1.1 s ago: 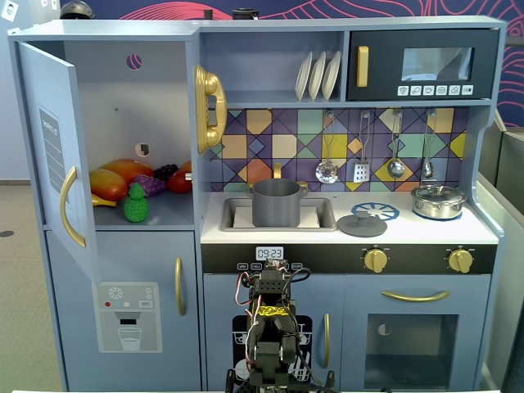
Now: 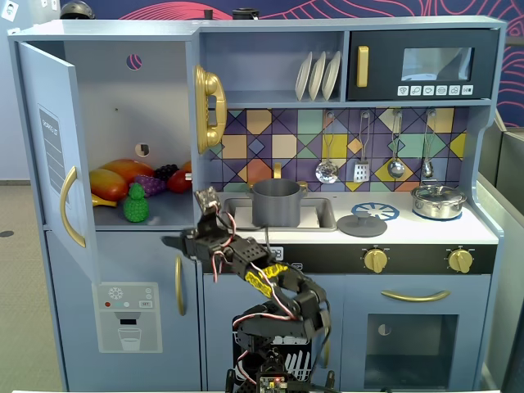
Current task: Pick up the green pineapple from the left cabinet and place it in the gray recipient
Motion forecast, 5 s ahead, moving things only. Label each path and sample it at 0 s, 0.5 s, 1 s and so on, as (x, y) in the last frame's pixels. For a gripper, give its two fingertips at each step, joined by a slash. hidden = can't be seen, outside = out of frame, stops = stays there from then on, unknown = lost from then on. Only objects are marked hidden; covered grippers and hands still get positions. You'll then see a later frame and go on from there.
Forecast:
green toy pineapple: (136, 204) (136, 204) (136, 204) (138, 203) (142, 199) (186, 183) (250, 165) hidden hidden hidden hidden
black robot gripper: (162, 239)/(179, 234) (132, 220)/(166, 209) (121, 214)/(156, 203) (122, 210)/(150, 203) (127, 204)/(150, 199) (174, 188)/(195, 184) (247, 167)/(267, 167) (265, 170)/(285, 170) (264, 166)/(296, 167) (262, 164)/(301, 167) (264, 207)/(292, 209)

